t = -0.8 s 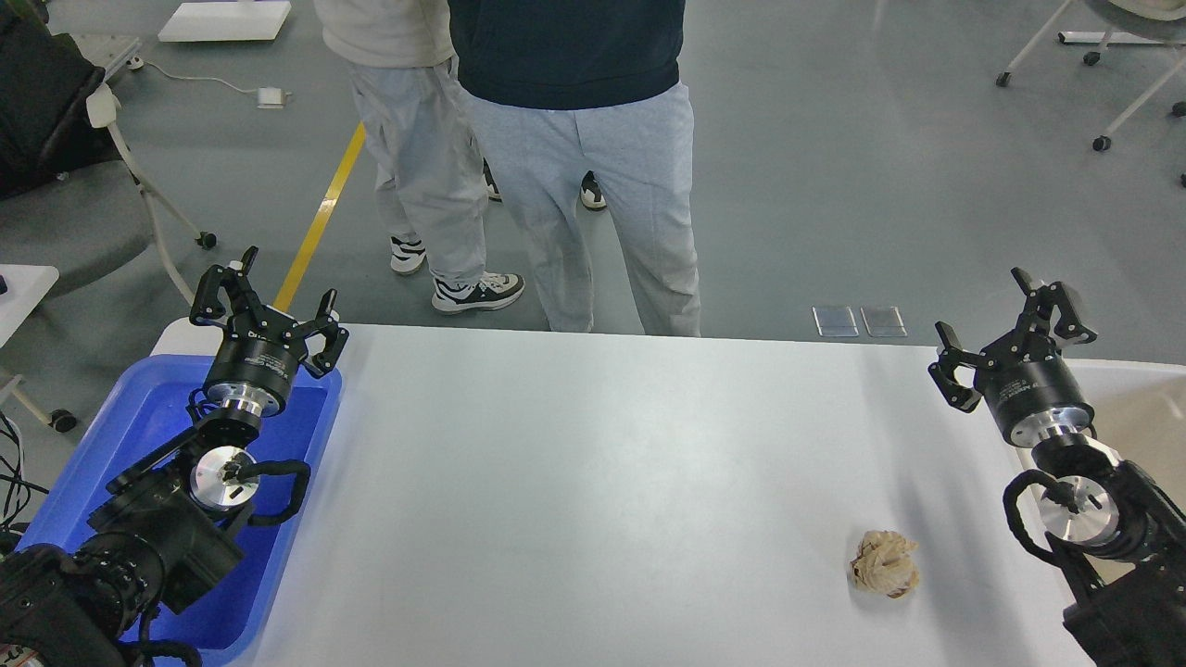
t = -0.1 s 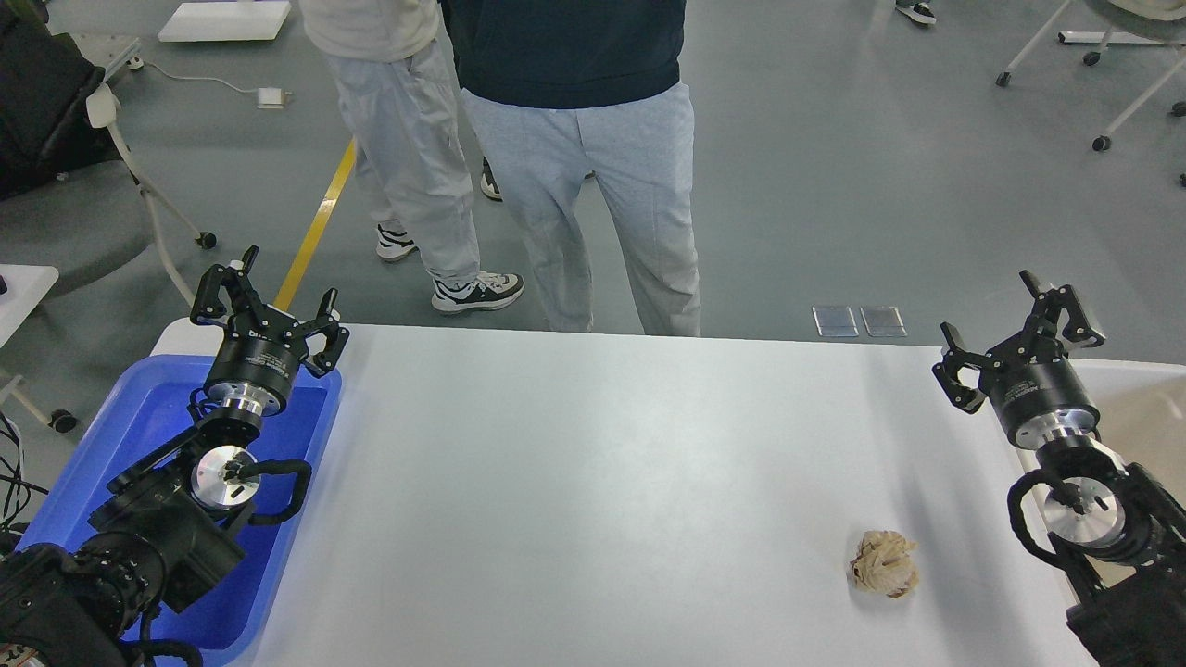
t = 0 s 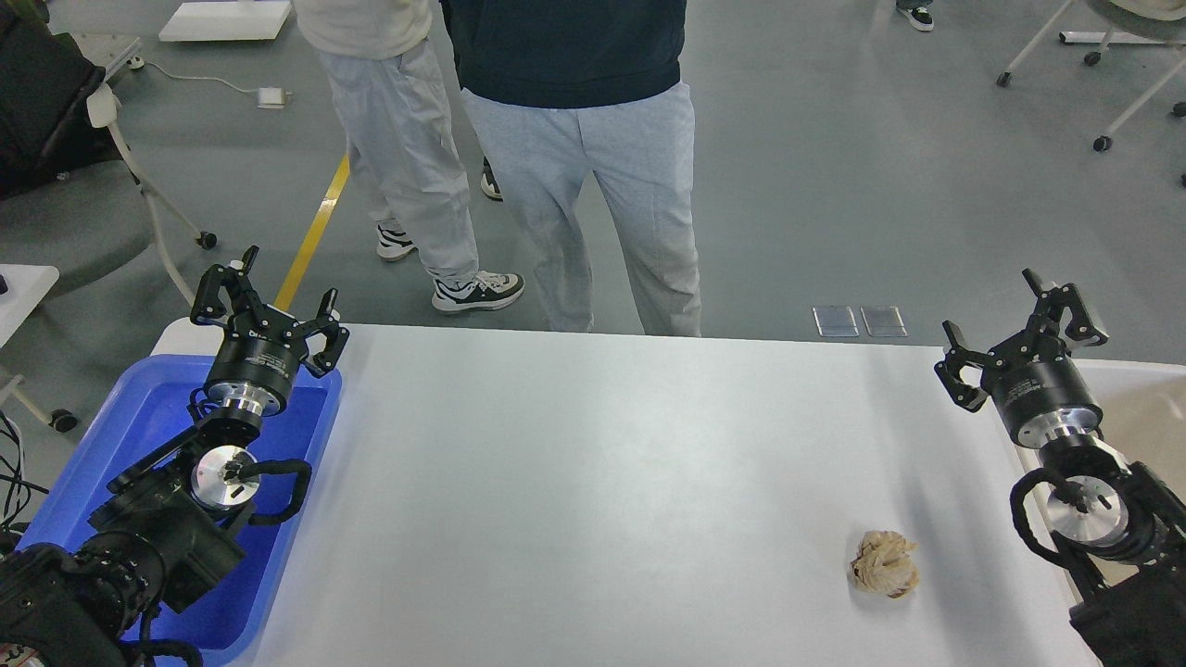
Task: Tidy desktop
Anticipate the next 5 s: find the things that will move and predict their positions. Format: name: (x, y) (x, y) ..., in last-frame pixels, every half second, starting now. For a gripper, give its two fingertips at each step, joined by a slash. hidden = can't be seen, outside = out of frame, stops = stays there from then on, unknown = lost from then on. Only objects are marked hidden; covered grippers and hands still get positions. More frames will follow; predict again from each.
crumpled brown paper ball: (884, 563) (884, 563) (884, 563) (884, 563) (884, 563) (884, 563) (884, 562) (880, 558) (882, 537) (910, 460) (970, 344)
robot's right gripper: (1040, 276)/(964, 321) (1060, 265)/(981, 309) (1011, 242)/(961, 305) (867, 284)/(892, 331) (809, 393)/(864, 383) (834, 511)/(883, 476) (837, 561)/(885, 527) (853, 558)/(853, 558) (859, 556)/(859, 556) (885, 472)/(885, 472) (940, 357)/(940, 357)

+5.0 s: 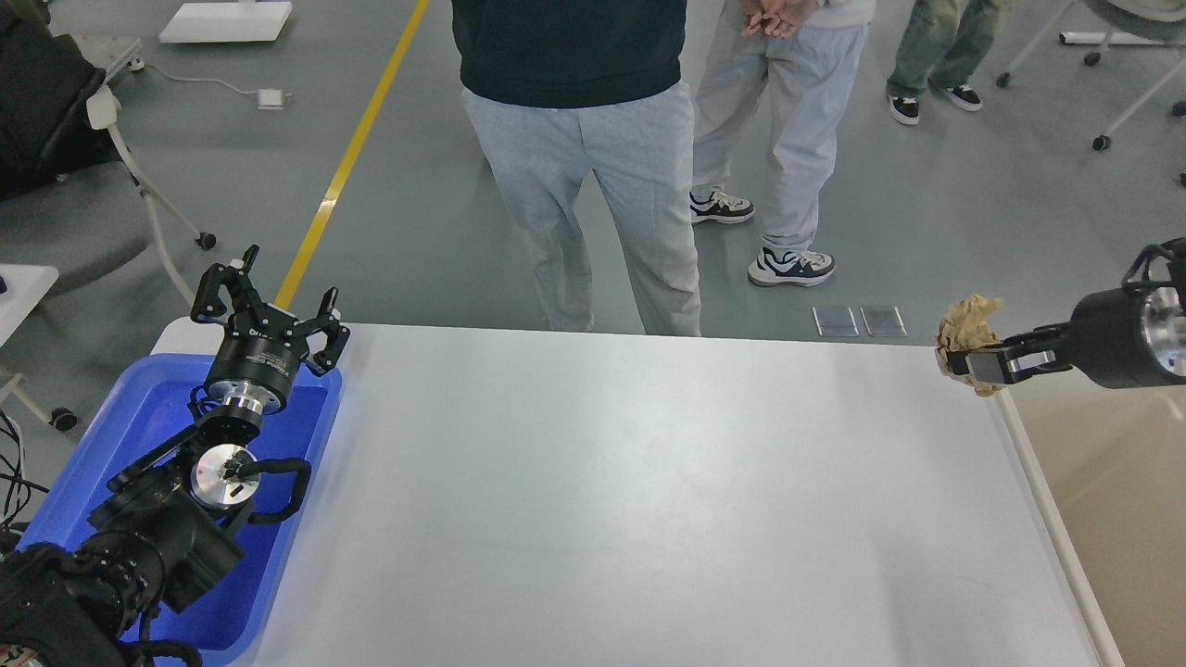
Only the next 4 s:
crumpled brown paper ball: (971, 343) (1058, 336) (1145, 329) (1183, 408) (1183, 480) hidden hidden hidden hidden
robot's right gripper: (941, 356)/(941, 356) (990, 325)/(990, 325) (1121, 294)/(1121, 294) outside outside outside outside outside outside/(1184, 407)

